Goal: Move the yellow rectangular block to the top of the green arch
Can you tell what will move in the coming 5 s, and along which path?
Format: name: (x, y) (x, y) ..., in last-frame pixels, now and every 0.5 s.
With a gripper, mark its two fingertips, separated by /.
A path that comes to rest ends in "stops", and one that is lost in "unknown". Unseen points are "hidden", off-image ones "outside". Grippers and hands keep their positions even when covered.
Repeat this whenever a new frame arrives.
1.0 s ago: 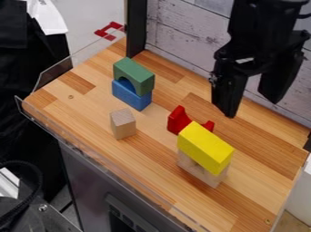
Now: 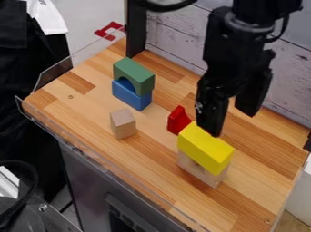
yellow rectangular block: (205, 148) (205, 148) (205, 148) (205, 148) (207, 145) (211, 96) (184, 69) (150, 55) (124, 49) (122, 52) (125, 52)
black robot gripper: (215, 134)/(247, 114) (215, 143)/(247, 123) (212, 156)/(243, 138) (212, 165)/(241, 146) (217, 164)/(239, 150) (221, 114)/(240, 103) (195, 85)/(213, 74) (161, 70)/(178, 57) (136, 61)/(151, 48) (132, 63)/(147, 51) (135, 63)/(150, 51)

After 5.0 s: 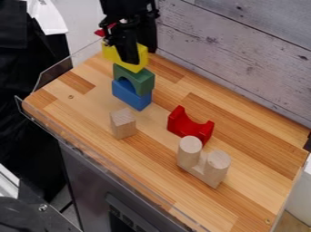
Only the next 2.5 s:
yellow rectangular block: (125, 52) (138, 61) (138, 62) (134, 62) stops
black robot gripper: (135, 63)/(150, 51) (147, 71)/(162, 60) (147, 72)/(162, 61) (147, 69)/(164, 58) (166, 60)/(192, 50) (185, 50)/(221, 42)

